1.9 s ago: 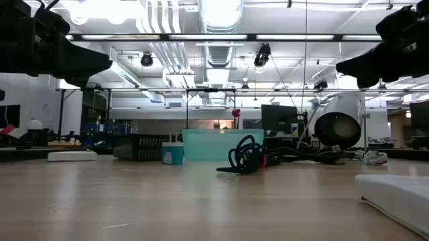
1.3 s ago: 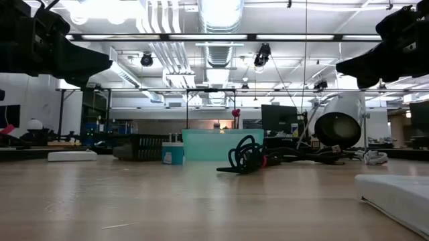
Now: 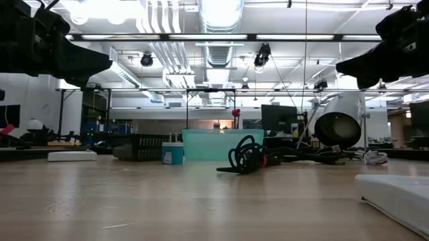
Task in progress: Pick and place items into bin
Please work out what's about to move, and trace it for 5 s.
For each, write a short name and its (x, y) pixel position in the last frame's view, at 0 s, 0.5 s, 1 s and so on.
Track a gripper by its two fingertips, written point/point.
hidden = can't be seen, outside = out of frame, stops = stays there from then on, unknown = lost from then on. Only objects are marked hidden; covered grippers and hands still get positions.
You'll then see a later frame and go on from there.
robot's left gripper: (110, 70)/(106, 67) (110, 70)/(106, 67) (110, 70)/(106, 67) (110, 70)/(106, 67) (110, 70)/(106, 67) (110, 70)/(106, 67) (110, 67)/(107, 63) (111, 58)/(108, 54) (111, 46)/(107, 41) (111, 47)/(108, 42) (113, 41)/(110, 36)
robot's right gripper: (335, 68)/(335, 68) (335, 68)/(335, 68) (335, 68)/(335, 68) (335, 68)/(335, 68) (335, 68)/(335, 68) (335, 68)/(335, 68) (335, 66)/(335, 66) (334, 56)/(334, 56) (334, 46)/(334, 46) (334, 47)/(334, 47) (332, 46)/(329, 49)

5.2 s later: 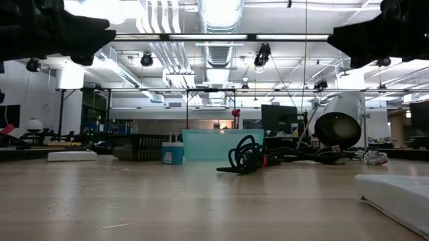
robot's left gripper: (117, 41)/(112, 35) (131, 32)/(126, 24) (136, 35)/(131, 27) (137, 37)/(132, 29) stops
robot's right gripper: (331, 30)/(326, 37) (325, 29)/(319, 37) (316, 2)/(306, 14) outside/(283, 7) outside/(286, 8) (306, 10)/(290, 35) (297, 43)/(278, 54) (289, 85)/(270, 78) (273, 120)/(255, 106) (260, 141)/(242, 123) (252, 152)/(235, 133)

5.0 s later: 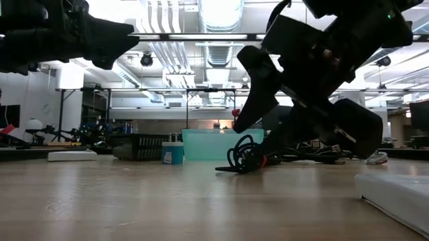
black cable bundle with red strap: (257, 157) (256, 157) (256, 157) (256, 157) (257, 157) (260, 157) (253, 146) (245, 134) (238, 118) (235, 105) (237, 99)
robot's right gripper: (252, 152)/(235, 133) (255, 157)/(236, 138) (253, 160)/(235, 142) (253, 160)/(235, 142) (249, 156)/(239, 146) (244, 151)/(243, 151) (237, 140)/(236, 140) (219, 114)/(218, 114) (212, 88)/(212, 88) (210, 76)/(210, 76) (218, 59)/(218, 59)

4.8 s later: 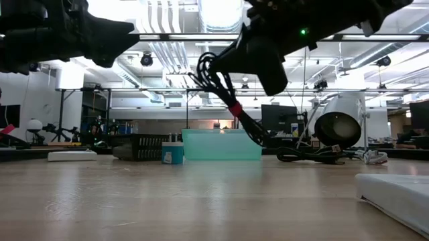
black cable bundle with red strap: (232, 103) (247, 90) (265, 80) (278, 81) (286, 83) (284, 87) (276, 78) (267, 67) (261, 63) (255, 59) (248, 56)
robot's right gripper: (212, 66)/(212, 66) (233, 51)/(233, 51) (257, 40)/(257, 40) (272, 42)/(272, 42) (285, 44)/(285, 44) (280, 49)/(280, 49) (278, 43)/(278, 43) (269, 30)/(269, 30) (261, 31)/(261, 31) (255, 24)/(256, 24) (247, 23)/(247, 23)

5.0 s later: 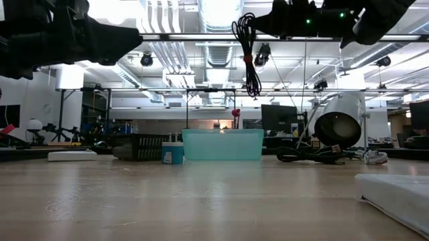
black cable bundle with red strap: (248, 56) (248, 56) (248, 56) (243, 62) (232, 76) (229, 82) (224, 90) (224, 103) (225, 116) (227, 120) (227, 119)
robot's left gripper: (141, 39)/(138, 35) (146, 56)/(143, 53) (150, 86)/(145, 87) (153, 103)/(147, 106) (162, 75)/(159, 76) (155, 45)/(153, 44) (145, 20)/(142, 13) (145, 24)/(142, 18) stops
robot's right gripper: (247, 23)/(247, 23) (247, 24)/(247, 24) (247, 24)/(247, 24) (246, 23)/(246, 23) (229, 47)/(229, 47) (226, 53)/(226, 53) (219, 65)/(219, 65) (207, 72)/(207, 73) (212, 94)/(213, 94) (215, 101)/(215, 101) (214, 98)/(214, 98)

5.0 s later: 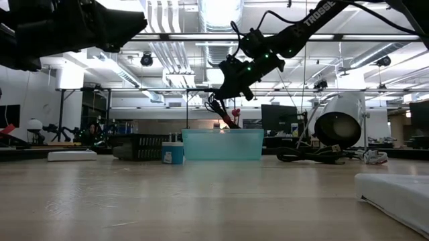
black cable bundle with red strap: (227, 119) (224, 133) (224, 136) hidden hidden hidden hidden hidden hidden hidden hidden
robot's right gripper: (214, 98)/(214, 98) (210, 116)/(210, 116) (209, 117)/(209, 117) (208, 116)/(210, 117) (214, 101)/(216, 104) (230, 80)/(230, 82) (258, 85)/(257, 88) (286, 107)/(286, 109) (289, 126)/(287, 127) (288, 141)/(287, 141) (283, 143)/(283, 144)

